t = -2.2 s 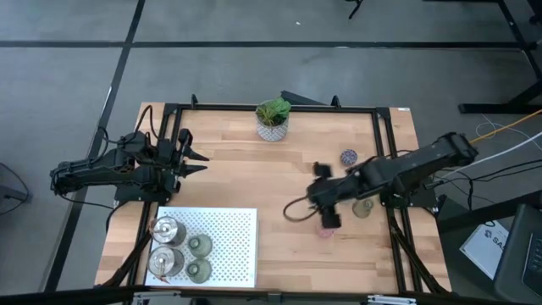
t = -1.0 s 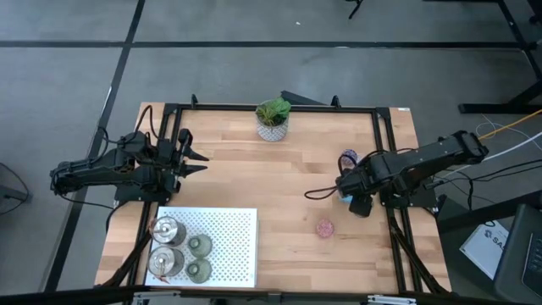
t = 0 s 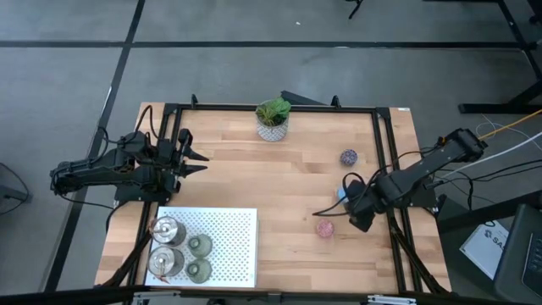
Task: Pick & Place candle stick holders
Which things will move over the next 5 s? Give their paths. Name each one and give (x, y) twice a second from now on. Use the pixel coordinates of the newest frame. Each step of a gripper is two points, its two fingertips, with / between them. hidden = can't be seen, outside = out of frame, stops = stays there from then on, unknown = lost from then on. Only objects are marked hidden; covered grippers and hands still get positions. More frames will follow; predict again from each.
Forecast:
green glass candlestick holder: hidden hidden hidden hidden hidden (335, 189) (319, 184) (293, 175) hidden (274, 174) hidden
robot's left gripper: (209, 160)/(207, 167) (209, 160)/(207, 167) (209, 160)/(207, 167) (209, 160)/(207, 167) (209, 160)/(207, 167) (209, 160)/(207, 167) (209, 160)/(207, 167) (209, 160)/(207, 166) (209, 160)/(208, 166) (228, 164)/(227, 170) (235, 164)/(234, 175)
robot's right gripper: (364, 211)/(369, 203) (365, 213)/(370, 205) (368, 213)/(369, 211) (369, 216)/(370, 214) (364, 213)/(365, 211) (348, 194)/(349, 193) (340, 172)/(340, 170) (304, 170)/(304, 168) (288, 166)/(287, 165) (282, 167)/(282, 166) (281, 171)/(280, 168)

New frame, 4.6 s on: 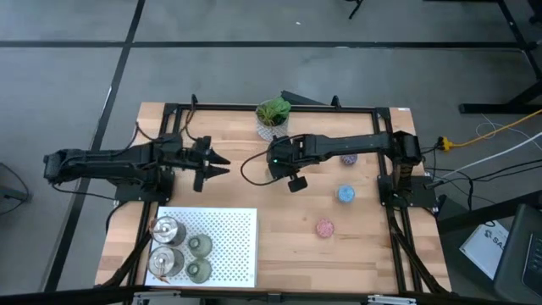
robot's left gripper: (231, 163)/(230, 171) (236, 164)/(235, 175) (235, 164)/(234, 175) (235, 164)/(234, 175) (235, 164)/(234, 175) (235, 165)/(234, 176) (233, 166)/(233, 178) (233, 166)/(233, 178) (239, 167)/(238, 179) (258, 162)/(258, 173) (266, 163)/(265, 173)
robot's right gripper: (282, 168)/(281, 167) (281, 172)/(280, 169) (281, 179)/(280, 175) (314, 177)/(313, 173) (307, 176)/(307, 173) (302, 181)/(303, 175) (281, 174)/(282, 164) (271, 170)/(272, 160) (263, 166)/(264, 156) (279, 161)/(280, 154) (287, 161)/(288, 153)

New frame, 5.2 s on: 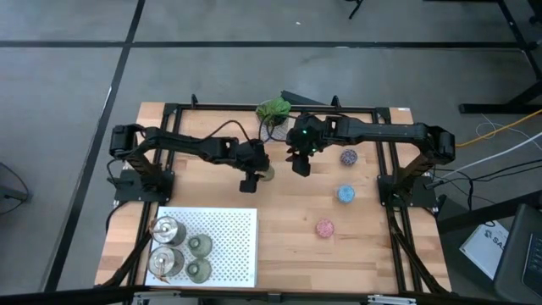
green glass candlestick holder: (267, 171) (263, 171) (258, 170) (246, 163) (231, 177) (215, 196) (204, 212) (199, 217) (201, 219) stops
robot's left gripper: (267, 167)/(265, 176) (263, 168)/(263, 171) (256, 165)/(256, 166) (240, 155)/(240, 156) (222, 167)/(221, 168) (203, 192)/(203, 192) (196, 209)/(195, 209) (190, 213)/(189, 214) (196, 218)/(195, 219) (192, 222)/(190, 224) (196, 219)/(192, 222)

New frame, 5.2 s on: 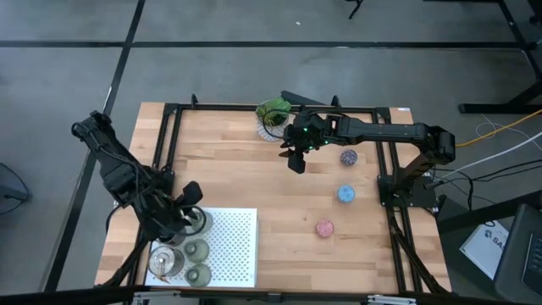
robot's left gripper: (197, 219)/(192, 224) (197, 204)/(192, 210) (178, 154)/(178, 154) (172, 144)/(172, 144) (176, 146)/(176, 146) stops
robot's right gripper: (280, 156)/(281, 148) (280, 156)/(281, 148) (280, 156)/(281, 148) (280, 159)/(280, 153) (275, 180)/(275, 180) (253, 225)/(253, 225) (243, 288)/(243, 288) (220, 293)/(220, 293) (211, 289)/(211, 289) (208, 284)/(208, 284) (206, 277)/(206, 277)

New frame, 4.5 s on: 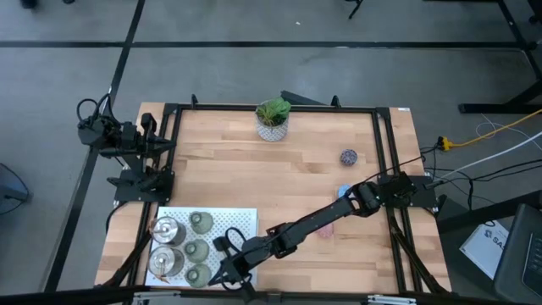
robot's left gripper: (177, 144)/(177, 145) (177, 144)/(177, 145) (177, 144)/(177, 145) (177, 144)/(177, 145) (177, 144)/(177, 145) (177, 144)/(177, 145) (177, 144)/(177, 145) (177, 144)/(177, 145) (177, 153)/(177, 153) (186, 193)/(186, 194) (192, 233)/(192, 234)
robot's right gripper: (208, 284)/(208, 284) (206, 277)/(206, 277) (204, 269)/(204, 269) (212, 264)/(212, 264) (276, 218)/(276, 218) (332, 184)/(332, 184) (336, 178)/(336, 178) (334, 163)/(334, 163) stops

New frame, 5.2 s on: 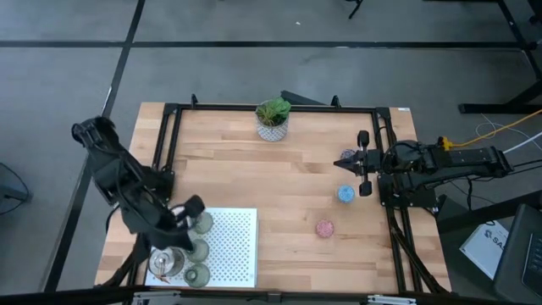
robot's left gripper: (193, 249)/(193, 249) (193, 282)/(192, 282) (191, 285)/(190, 286) (189, 278)/(189, 278) (187, 272)/(187, 272) (184, 271)/(184, 271) (183, 271)/(182, 271) (195, 250)/(195, 250) (180, 176)/(180, 176) (187, 160)/(187, 160) (194, 167)/(194, 167)

